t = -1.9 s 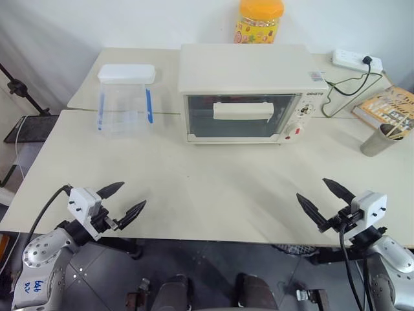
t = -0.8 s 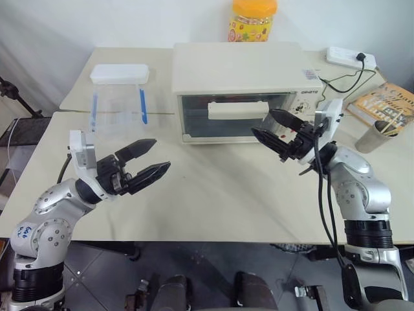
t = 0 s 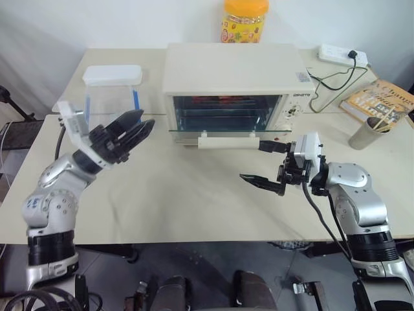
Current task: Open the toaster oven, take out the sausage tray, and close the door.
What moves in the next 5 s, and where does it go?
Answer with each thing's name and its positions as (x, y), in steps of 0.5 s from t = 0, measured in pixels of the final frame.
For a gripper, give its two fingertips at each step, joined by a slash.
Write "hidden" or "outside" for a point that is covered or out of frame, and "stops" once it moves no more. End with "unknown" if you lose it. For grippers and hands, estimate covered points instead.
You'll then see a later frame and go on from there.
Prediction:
glass oven door with white handle: (227, 138) (228, 142) (235, 158) (231, 166) (230, 167) (226, 167) (223, 167) stops
metal baking tray: (223, 95) (225, 95) (235, 95) (233, 95) (232, 95) (227, 95) (222, 95) (223, 94) (222, 98) (220, 104) (224, 116)
red sausage: (208, 93) (210, 93) (220, 93) (218, 93) (217, 93) (212, 93) (207, 93) hidden hidden (205, 100) (210, 112)
red sausage: (235, 93) (237, 93) (246, 94) (245, 94) (244, 94) (238, 93) (234, 94) hidden hidden (235, 102) (242, 114)
left gripper: (144, 111)/(155, 121) (178, 117)/(180, 120) (191, 145)/(192, 147) (195, 161)/(197, 163) (178, 157)/(185, 166) (146, 146)/(168, 164) (149, 135)/(172, 156) (167, 126)/(187, 146) (174, 116)/(192, 136) (177, 106)/(194, 125) (178, 103)/(194, 123)
right gripper: (249, 143)/(239, 175) (256, 149)/(244, 181) (291, 174)/(274, 200) (305, 152)/(282, 178) (254, 119)/(235, 147) (229, 100)/(216, 127) (224, 101)/(220, 114) (224, 102)/(224, 107) (223, 107)/(224, 111) (222, 114)/(223, 117) (226, 130)/(227, 132)

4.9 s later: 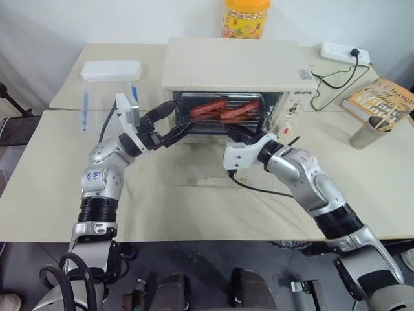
glass oven door with white handle: (223, 165) (225, 165) (226, 165) (225, 165) (225, 165) (225, 165) (225, 166) (225, 166) (224, 167) (228, 145) (235, 122)
metal baking tray: (223, 112) (231, 134) (231, 145) (224, 150) (219, 154) (214, 159) (173, 174) (134, 181) (104, 183) (105, 173) (124, 173)
red sausage: (208, 107) (216, 131) (216, 143) (208, 149) (204, 154) (199, 159) (153, 175) (134, 187) (118, 192) (118, 182) (136, 183)
red sausage: (240, 110) (249, 131) (250, 140) (242, 143) (238, 146) (232, 150) (188, 160) (164, 164) (142, 164) (137, 153) (159, 157)
left gripper: (179, 102)/(196, 121) (174, 111)/(188, 129) (179, 134)/(185, 143) (188, 147)/(188, 151) (193, 151)/(192, 154) (188, 155)/(187, 159) (146, 174)/(146, 178) (111, 189)/(111, 193) (87, 198)/(87, 201) (88, 189)/(88, 193) (106, 185)/(106, 189)
right gripper: (224, 125)/(225, 128) (235, 148)/(237, 152) (237, 160)/(239, 164) (231, 165)/(233, 168) (228, 168)/(230, 171) (228, 167)/(230, 178) (263, 168)/(257, 188) (273, 177)/(270, 185) (271, 184)/(271, 186) (269, 162)/(269, 164) (270, 145)/(269, 149)

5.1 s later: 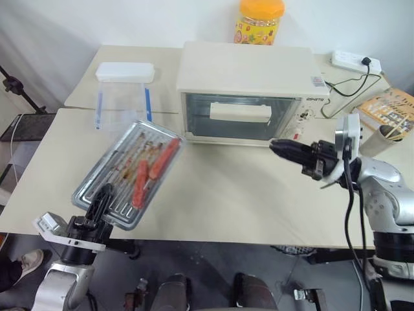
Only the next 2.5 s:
metal baking tray: (129, 174) (190, 182) (226, 186) (243, 189) (244, 191) (237, 190)
red sausage: (140, 184) (186, 194) (218, 198) (235, 200) (235, 202) (227, 200)
red sausage: (165, 158) (218, 184) (251, 199) (264, 206) (265, 208) (256, 205)
left gripper: (110, 184)/(111, 188) (164, 179)/(163, 183) (202, 178)/(200, 181) (222, 177)/(220, 180) (221, 175)/(216, 181) (183, 171)/(193, 185)
right gripper: (270, 142)/(269, 146) (302, 175)/(292, 202) (327, 195)/(311, 226) (333, 201)/(315, 232) (344, 203)/(325, 231) (347, 200)/(329, 227)

